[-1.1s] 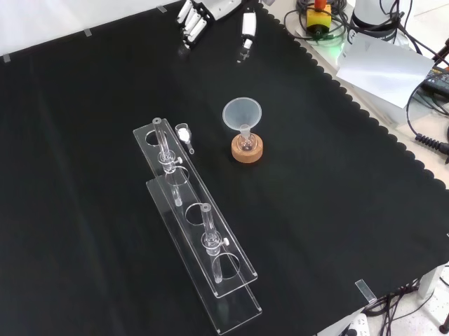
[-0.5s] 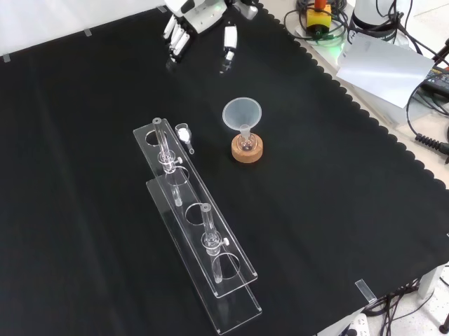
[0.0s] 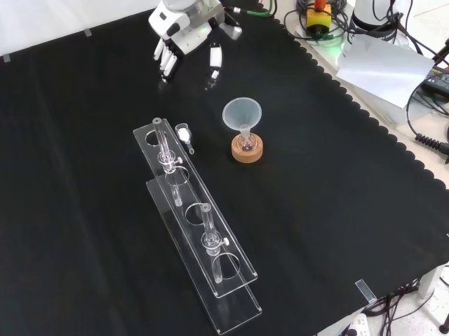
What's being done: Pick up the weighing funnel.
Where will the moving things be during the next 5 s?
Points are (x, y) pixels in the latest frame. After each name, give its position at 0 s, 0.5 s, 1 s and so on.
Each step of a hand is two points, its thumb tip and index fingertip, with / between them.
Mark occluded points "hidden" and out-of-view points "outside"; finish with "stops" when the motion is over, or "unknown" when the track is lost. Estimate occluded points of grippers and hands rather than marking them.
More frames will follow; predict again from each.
white five-fingered robot hand: (208, 87)/(162, 87) (206, 101)/(164, 101) (204, 115)/(166, 115) (202, 126)/(167, 127) (201, 129)/(168, 129) (200, 131)/(171, 131) (199, 133)/(175, 134) (199, 134)/(175, 134) (199, 135)/(176, 135) stops

